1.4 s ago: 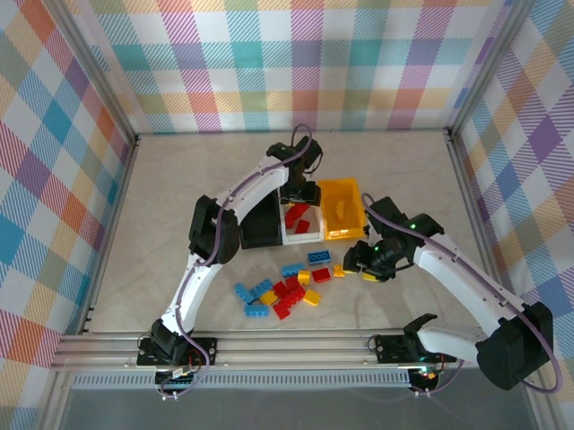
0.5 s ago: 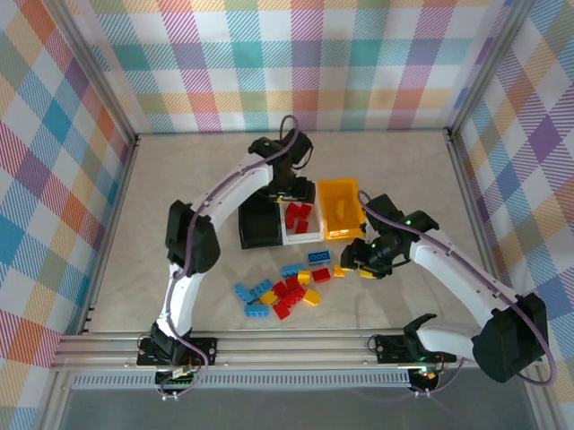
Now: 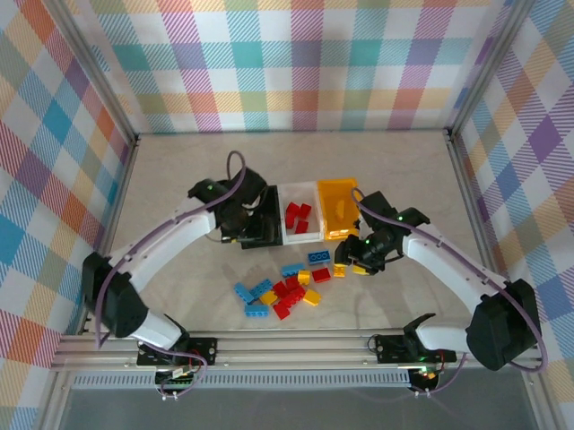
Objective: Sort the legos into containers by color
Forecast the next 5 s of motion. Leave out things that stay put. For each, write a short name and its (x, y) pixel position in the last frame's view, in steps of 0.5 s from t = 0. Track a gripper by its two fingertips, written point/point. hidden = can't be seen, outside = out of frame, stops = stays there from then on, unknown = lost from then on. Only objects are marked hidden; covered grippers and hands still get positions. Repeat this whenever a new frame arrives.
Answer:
yellow lego brick: (339, 271) (339, 271) (339, 271) (340, 271) (342, 271) (345, 252) (344, 217) (338, 202) (335, 212) (333, 216) hidden
robot's left gripper: (241, 238)/(266, 238) (222, 277)/(248, 272) (225, 280)/(250, 274) (224, 280)/(250, 274) (223, 279)/(249, 274) (223, 278)/(248, 273) (225, 277)/(250, 272) (219, 279)/(245, 275) stops
robot's right gripper: (338, 264)/(352, 270) (337, 271)/(351, 276) (338, 275)/(352, 279) (333, 266)/(346, 269) (335, 268)/(346, 270) (343, 260)/(353, 262) (336, 210)/(347, 211) (332, 198)/(343, 200) (330, 200)/(342, 202) (332, 202)/(344, 203) (339, 218)/(352, 220)

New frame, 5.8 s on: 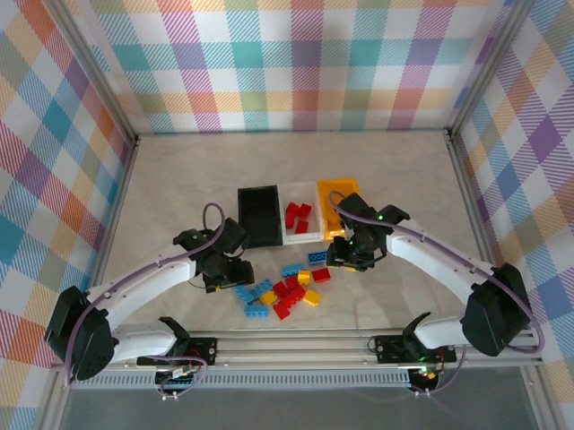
blue lego brick: (244, 293) (244, 293) (243, 294) (240, 295) (239, 294) (242, 257) (253, 226) (262, 221) stops
robot's left gripper: (223, 286)/(246, 281) (228, 291)/(249, 286) (228, 296)/(247, 292) (230, 295)/(245, 293) (235, 290)/(242, 288) (235, 260)/(242, 258) (252, 217)/(258, 216) (259, 214)/(266, 213) (256, 217)/(267, 216) (250, 207)/(265, 205) (235, 241)/(253, 238)
robot's right gripper: (332, 265)/(345, 267) (335, 268)/(349, 271) (336, 269)/(349, 272) (336, 269)/(349, 272) (336, 269)/(349, 272) (336, 270)/(350, 273) (340, 271)/(354, 274) (345, 274)/(359, 277) (345, 275)/(359, 278) (346, 275)/(361, 277) (339, 274)/(354, 277)

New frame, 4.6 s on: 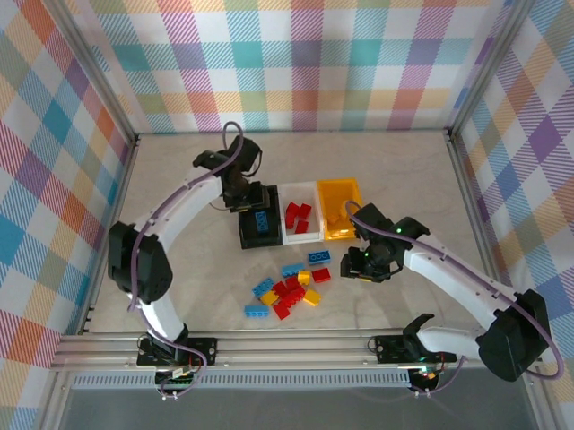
robot's left gripper: (246, 208)/(262, 205) (233, 250)/(251, 247) (220, 273)/(241, 268) (214, 274)/(235, 268) (212, 275)/(233, 269) (211, 276)/(233, 270) stops
robot's right gripper: (346, 275)/(360, 278) (334, 272)/(351, 275) (317, 252)/(337, 254) (307, 250)/(330, 248) (307, 252)/(330, 250) (309, 254)/(332, 251) (307, 254)/(330, 252) (308, 256)/(331, 254) (310, 256)/(334, 254) (315, 263)/(339, 260) (317, 261)/(337, 259)

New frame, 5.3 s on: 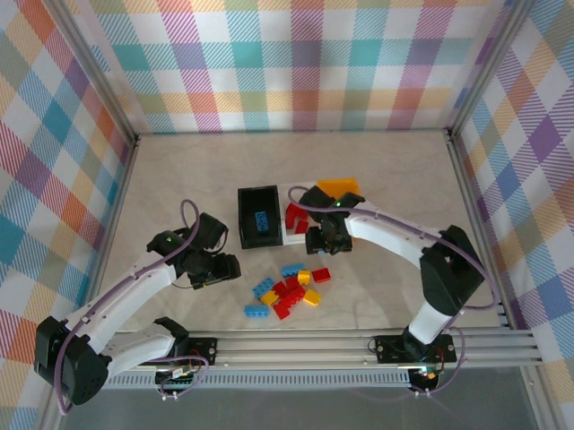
blue lego brick: (326, 248) (274, 206) (256, 221) (262, 223) stops
robot's left gripper: (212, 280)/(233, 274) (210, 276)/(232, 268) (208, 276)/(229, 268) (210, 278)/(230, 270) (229, 287)/(249, 284) (236, 306)/(256, 306) (241, 309)/(264, 310) (241, 308)/(271, 310) (244, 305)/(274, 306) (243, 310)/(273, 313) (248, 307)/(268, 310)
robot's right gripper: (315, 250)/(335, 248) (263, 207)/(283, 207) (248, 215)/(269, 214) (249, 215)/(270, 213) (299, 237)/(323, 238) (310, 250)/(334, 253) (310, 251)/(333, 254) (311, 254)/(335, 257) (312, 257)/(335, 260) stops

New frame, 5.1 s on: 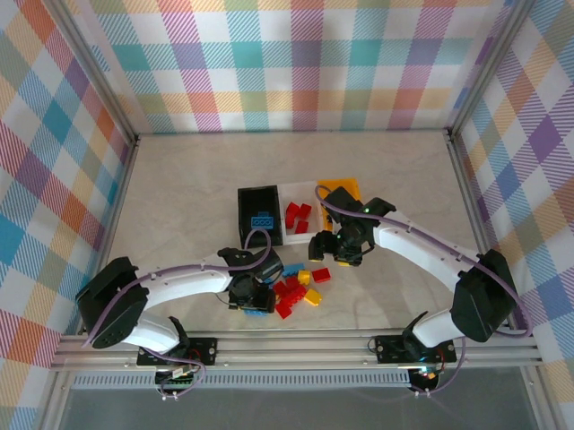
blue lego brick: (256, 309) (255, 286) (266, 244) (266, 219) (263, 202) (262, 205) stops
robot's left gripper: (246, 307)/(266, 309) (247, 283)/(268, 284) (258, 238)/(279, 239) (257, 220)/(276, 220) (255, 202)/(274, 200) (250, 208)/(269, 206) (249, 208)/(270, 205) (248, 206)/(272, 204) (243, 205)/(270, 202) (232, 251)/(259, 246) (229, 252)/(257, 247)
robot's right gripper: (314, 259)/(337, 263) (313, 258)/(337, 262) (327, 263)/(350, 267) (335, 261)/(359, 266) (341, 268)/(365, 273) (345, 268)/(369, 273) (345, 268)/(369, 273) (344, 266)/(368, 272) (339, 267)/(363, 272) (322, 278)/(346, 277) (311, 275)/(333, 272)

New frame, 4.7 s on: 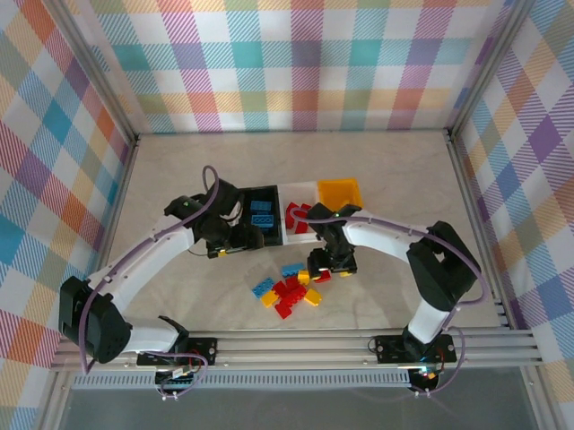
red lego brick: (322, 276) (323, 276) (324, 276) (325, 275) (326, 275) (326, 275) (322, 266) (316, 252) (310, 237) (303, 216) (304, 218)
robot's right gripper: (317, 278)/(340, 275) (311, 276)/(333, 273) (313, 277)/(334, 274) (316, 274)/(333, 271) (297, 230)/(315, 228) (318, 271)/(339, 268) (317, 279)/(337, 277) (321, 278)/(336, 276) (296, 234)/(311, 232) (293, 219)/(309, 216) (291, 217)/(309, 214)

